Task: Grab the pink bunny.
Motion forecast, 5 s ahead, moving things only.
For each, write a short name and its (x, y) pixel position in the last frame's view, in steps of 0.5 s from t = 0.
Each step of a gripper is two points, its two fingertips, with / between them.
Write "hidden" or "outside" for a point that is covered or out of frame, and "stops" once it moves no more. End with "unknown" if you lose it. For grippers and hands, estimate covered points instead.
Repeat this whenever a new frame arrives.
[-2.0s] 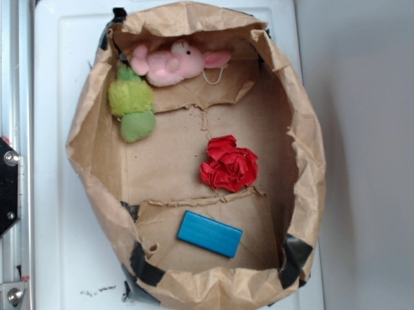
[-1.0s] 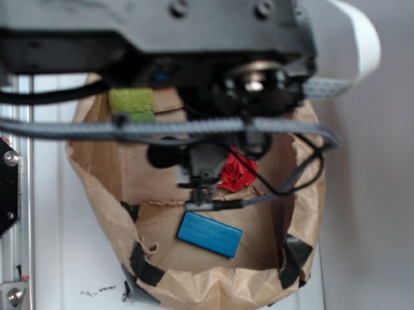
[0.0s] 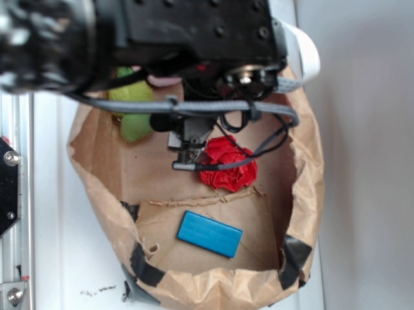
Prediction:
green plush turtle: (132, 105) (133, 105) (133, 106) (133, 106) (133, 106) hidden hidden hidden hidden (131, 113) (131, 113)
red crumpled paper: (229, 165) (229, 165) (229, 165) (229, 165) (228, 163) (227, 160) (221, 158) (209, 159) (206, 159) stops
black robot gripper: (191, 155)/(199, 55) (214, 142)/(219, 52) (223, 136)/(226, 50) (207, 139)/(211, 48) (194, 136)/(199, 43) (202, 131)/(208, 46) (203, 129)/(215, 49) (193, 132)/(218, 50) (184, 132)/(213, 55) (187, 125)/(204, 47) (182, 127)/(199, 46)

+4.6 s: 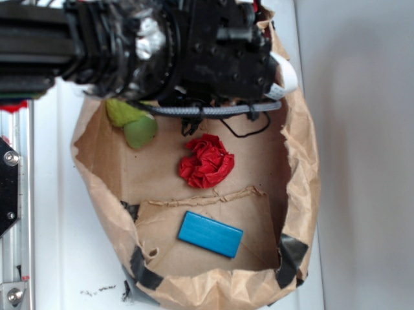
red crumpled paper: (206, 162) (206, 162) (206, 162) (206, 162) (207, 166) (211, 172) (214, 176) stops
black robot gripper: (188, 124)/(202, 45) (182, 127)/(199, 47) (181, 126)/(201, 48) (181, 126)/(202, 49) (173, 130)/(199, 51) (169, 136)/(196, 54) (169, 140)/(195, 57) (169, 138)/(194, 49) (167, 134)/(192, 35) (165, 134)/(189, 33) (161, 138)/(187, 39)

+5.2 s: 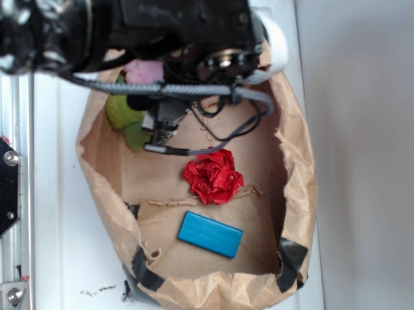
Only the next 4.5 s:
pink plush bunny: (165, 71) (165, 73) (165, 75) (162, 74) (160, 71) (158, 74) (156, 76) (151, 81) (128, 97) (133, 94)
green plush turtle: (131, 114) (132, 115) (135, 116) (132, 116) (133, 116) (130, 118) (128, 120) (125, 125) (113, 144) (133, 120)
black robot gripper: (160, 139)/(186, 42) (163, 135)/(190, 46) (177, 129)/(204, 46) (161, 127)/(191, 43) (160, 127)/(188, 44) (161, 122)/(184, 52) (163, 117)/(180, 60) (160, 112)/(174, 67) (142, 126)/(157, 74) (162, 116)/(177, 61)

